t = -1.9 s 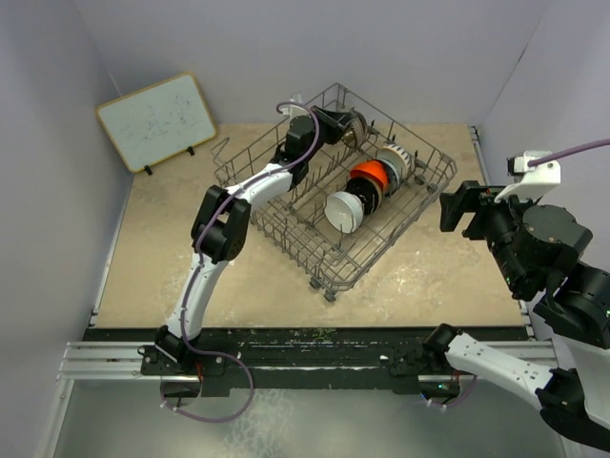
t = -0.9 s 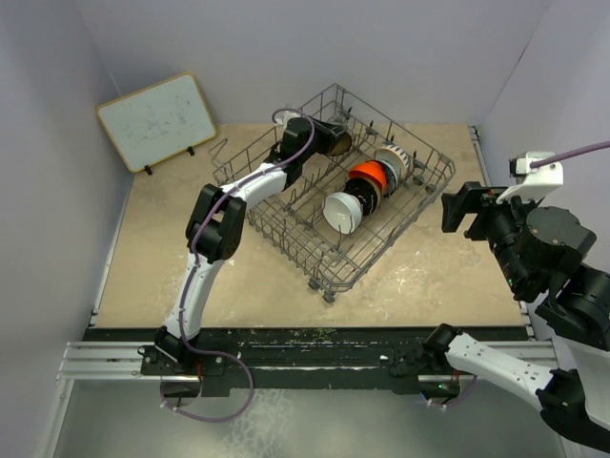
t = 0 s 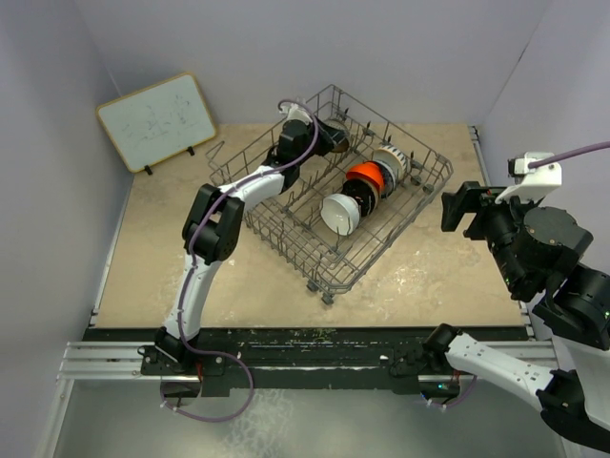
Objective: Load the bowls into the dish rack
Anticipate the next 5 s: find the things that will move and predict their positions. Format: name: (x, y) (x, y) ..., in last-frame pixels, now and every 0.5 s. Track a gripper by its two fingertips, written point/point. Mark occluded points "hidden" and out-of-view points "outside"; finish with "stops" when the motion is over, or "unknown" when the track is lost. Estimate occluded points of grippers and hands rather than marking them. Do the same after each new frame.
brown patterned bowl: (335, 135) (346, 106) (351, 105) (346, 119) (346, 121) (343, 123) (339, 132) (334, 142) stops
robot's left gripper: (345, 132)/(345, 132) (359, 97)/(359, 97) (362, 107)/(362, 107) (354, 117)/(354, 117) (354, 120)/(354, 120) (350, 126)/(350, 126) (347, 133)/(349, 131) (341, 142)/(351, 135) (339, 140)/(352, 130) (329, 108)/(345, 101) (273, 119)/(301, 119)
robot's right gripper: (444, 189)/(487, 189) (444, 189)/(487, 188) (446, 188)/(490, 188) (447, 188)/(491, 188) (447, 188)/(492, 187) (447, 187)/(491, 186) (447, 185)/(492, 184) (447, 184)/(492, 183) (446, 183)/(491, 182) (427, 182)/(470, 176) (359, 155)/(396, 140)

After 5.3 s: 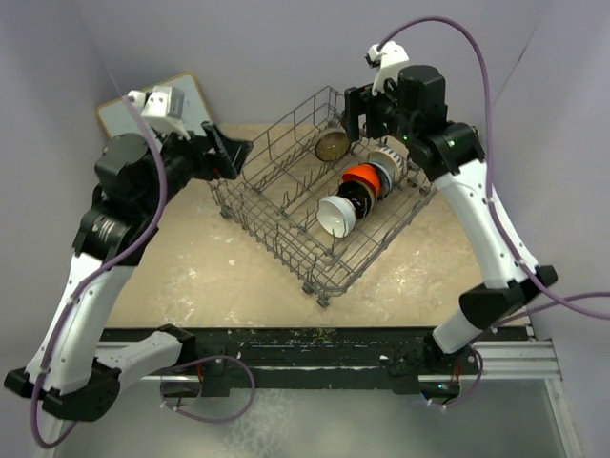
brown patterned bowl: (333, 145) (333, 145) (333, 145) (333, 145) (333, 145) (334, 139) (335, 132) (336, 125) (345, 120) (342, 123) (341, 126)
robot's left gripper: (216, 139)/(251, 143) (215, 190)/(247, 193) (217, 197)/(249, 199) (220, 198)/(252, 200) (222, 199)/(253, 201) (224, 200)/(255, 201) (223, 201)/(254, 202) (220, 201)/(251, 203) (219, 203)/(250, 206) stops
robot's right gripper: (342, 120)/(374, 108) (339, 119)/(354, 105) (330, 136)/(340, 120) (332, 147)/(341, 132) (332, 144)/(341, 130) (342, 134)/(343, 134) (344, 131)/(344, 130) (352, 111)/(353, 111) (362, 117)/(362, 117) (355, 123)/(355, 123) (353, 128)/(353, 128)

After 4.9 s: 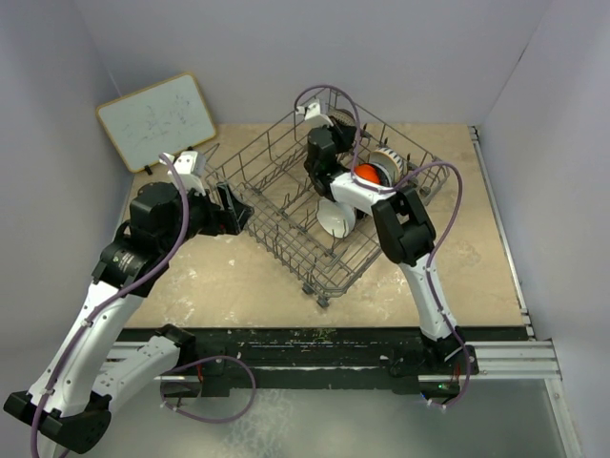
brown patterned bowl: (341, 125) (337, 134) (333, 144) (332, 148) (332, 148) (332, 148) (326, 150) (322, 150) (323, 149) (325, 152) (331, 127)
robot's right gripper: (353, 128)/(354, 127) (344, 139)/(350, 136) (333, 131)/(348, 124) (350, 139)/(368, 129) (335, 138)/(350, 124) (332, 141)/(345, 129) (328, 138)/(336, 130) (335, 137)/(335, 137) (343, 140)/(343, 140) (340, 142)/(341, 142) (345, 113)/(345, 113)

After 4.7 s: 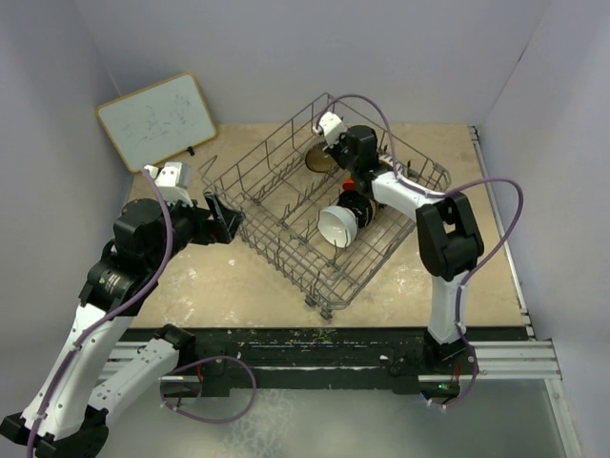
brown patterned bowl: (322, 156) (338, 102) (331, 112) (336, 120) (341, 127) (341, 127) (340, 128) (347, 126) (342, 128) (334, 128) (328, 135)
robot's right gripper: (337, 145)/(337, 145) (359, 99)/(359, 99) (357, 117)/(357, 117) (371, 123)/(371, 123) (355, 128)/(356, 128) (353, 130)/(353, 130) (352, 130)/(353, 130) (359, 130)/(360, 130) (357, 129)/(357, 129) (344, 129)/(344, 129) (343, 139)/(343, 138)

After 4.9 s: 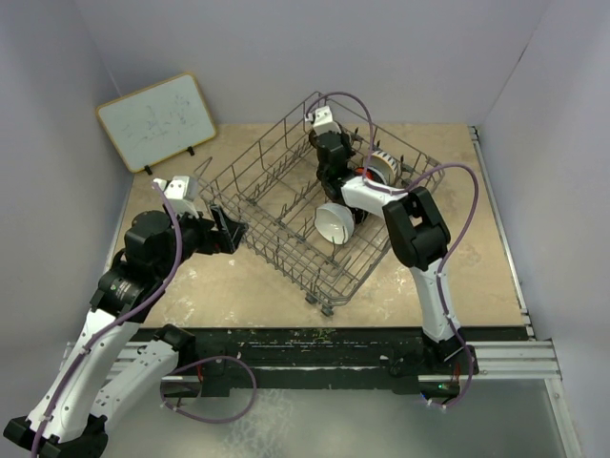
brown patterned bowl: (328, 135) (328, 139) (337, 127) (340, 122) (335, 130) (328, 142) (326, 147) stops
robot's left gripper: (215, 222)/(246, 225) (215, 222)/(246, 225) (214, 222)/(245, 225) (214, 222)/(245, 225) (214, 222)/(245, 226) (213, 222)/(244, 226) (213, 222)/(244, 226) (213, 219)/(244, 223) (213, 212)/(245, 216) (215, 211)/(247, 214) (216, 210)/(248, 212)
robot's right gripper: (343, 136)/(344, 136) (345, 139)/(345, 139) (361, 109)/(361, 109) (346, 128)/(346, 128) (342, 132)/(342, 132) (330, 141)/(336, 139) (323, 141)/(340, 135) (317, 113)/(339, 102) (332, 135)/(347, 118) (328, 138)/(340, 121) (328, 149)/(339, 133)

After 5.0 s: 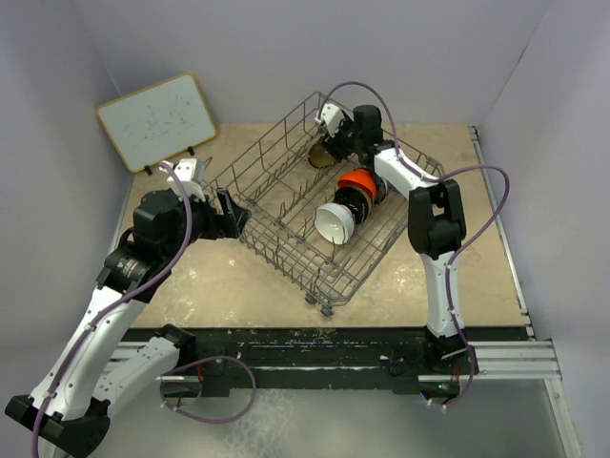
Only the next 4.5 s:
brown patterned bowl: (325, 151) (320, 153) (320, 153) (319, 150) (315, 151) (317, 140) (321, 124) (329, 119) (334, 129) (334, 140)
grey wire dish rack: (323, 199) (323, 199) (323, 201) (321, 199) (317, 201) (317, 206) (317, 211) stops
white bowl: (335, 223) (335, 223) (335, 225) (332, 223) (329, 225) (328, 230) (329, 236) stops
black bowl: (352, 204) (352, 204) (352, 206) (349, 204) (347, 206) (346, 211) (347, 217) stops
orange bowl: (357, 185) (357, 185) (357, 187) (356, 186) hidden hidden hidden (353, 199) stops
blue-grey bowl: (372, 183) (372, 183) (372, 185) (370, 184) (367, 185) (366, 190) (366, 194) stops
white bowl with blue stripes: (381, 169) (381, 169) (381, 170) (380, 169) (376, 171) (376, 175) (376, 180) stops
robot's left gripper: (216, 210)/(248, 212) (218, 209)/(250, 211) (212, 210)/(244, 213) (204, 214)/(236, 218) (202, 214)/(235, 218) (203, 215)/(235, 218) (205, 216)/(237, 219) (203, 219)/(235, 223) (201, 222)/(233, 226) (200, 225)/(232, 230)
robot's right gripper: (328, 149)/(339, 133) (329, 139)/(329, 138) (336, 139)/(336, 139) (336, 137)/(336, 136) (333, 140)/(333, 140) (341, 132)/(342, 132) (348, 93)/(349, 93) (350, 122)/(350, 123) (346, 131)/(347, 131) (348, 139)/(348, 139)

